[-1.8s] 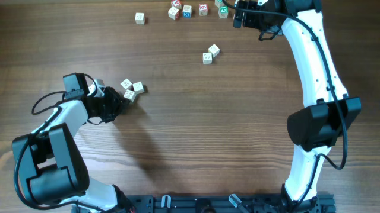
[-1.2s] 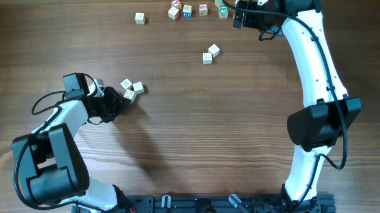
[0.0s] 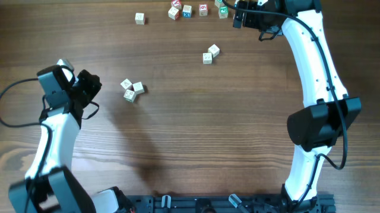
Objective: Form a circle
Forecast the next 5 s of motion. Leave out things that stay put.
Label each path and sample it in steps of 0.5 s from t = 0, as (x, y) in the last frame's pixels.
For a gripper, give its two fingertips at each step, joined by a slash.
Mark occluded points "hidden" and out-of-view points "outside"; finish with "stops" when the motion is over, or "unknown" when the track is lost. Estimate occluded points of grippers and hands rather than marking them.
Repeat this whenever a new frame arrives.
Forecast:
robot's left gripper: (97, 78)/(97, 78) (103, 78)/(103, 78) (104, 73)/(104, 73) (117, 69)/(117, 69) (119, 70)/(119, 70) (113, 80)/(113, 80) (114, 71)/(114, 71) (111, 80)/(111, 80) (110, 79)/(110, 79) (110, 76)/(110, 76) (116, 78)/(116, 78)

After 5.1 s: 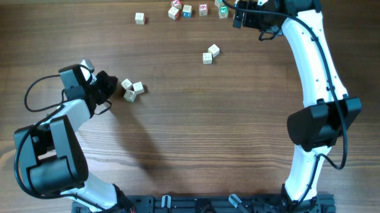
robot's left gripper: (117, 80)/(117, 80) (118, 81)/(118, 81) (116, 80)/(116, 80) (117, 81)/(117, 81) (114, 75)/(114, 75) (119, 77)/(119, 77) (121, 80)/(121, 80) (117, 79)/(117, 79) (109, 77)/(109, 77) (90, 64)/(90, 64) (113, 86)/(113, 86)

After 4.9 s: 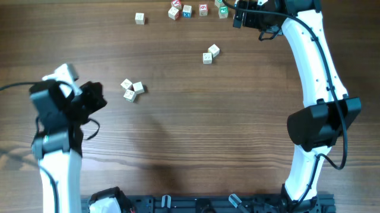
robot's left gripper: (101, 85)/(101, 85) (129, 80)/(129, 80) (129, 88)/(129, 88) (124, 87)/(124, 87) (125, 86)/(125, 86) (126, 85)/(126, 85) (129, 86)/(129, 86) (128, 86)/(128, 86) (128, 86)/(128, 86) stops

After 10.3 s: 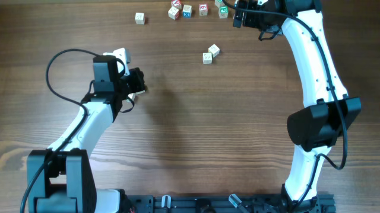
robot's left gripper: (142, 74)/(142, 74) (106, 80)/(106, 80) (79, 91)/(81, 89) (85, 94)/(86, 93) (87, 97)/(87, 96) stops
robot's right gripper: (236, 19)/(266, 24) outside/(263, 3) (229, 7)/(254, 20) (170, 64)/(170, 64) (156, 80)/(156, 80) (147, 87)/(147, 87) (146, 84)/(147, 84) stops

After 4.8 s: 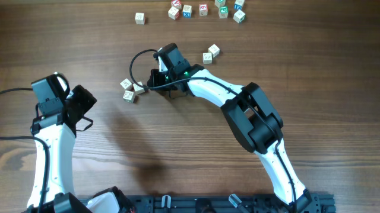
robot's left gripper: (87, 97)/(87, 97) (87, 97)/(87, 97) (87, 97)/(87, 97) (87, 97)/(87, 97) (87, 97)/(87, 97) (87, 97)/(87, 96) (87, 97)/(87, 96) (87, 97)/(87, 96) (87, 97)/(87, 96) (91, 95)/(91, 95) (94, 107)/(103, 105)
robot's right gripper: (149, 84)/(149, 84) (147, 84)/(147, 84) (146, 85)/(146, 85) (145, 86)/(145, 86) (144, 87)/(144, 87) (143, 85)/(143, 85) (143, 85)/(143, 85) (142, 83)/(142, 83) (147, 77)/(147, 77) (162, 78)/(162, 78) (223, 47)/(223, 47)

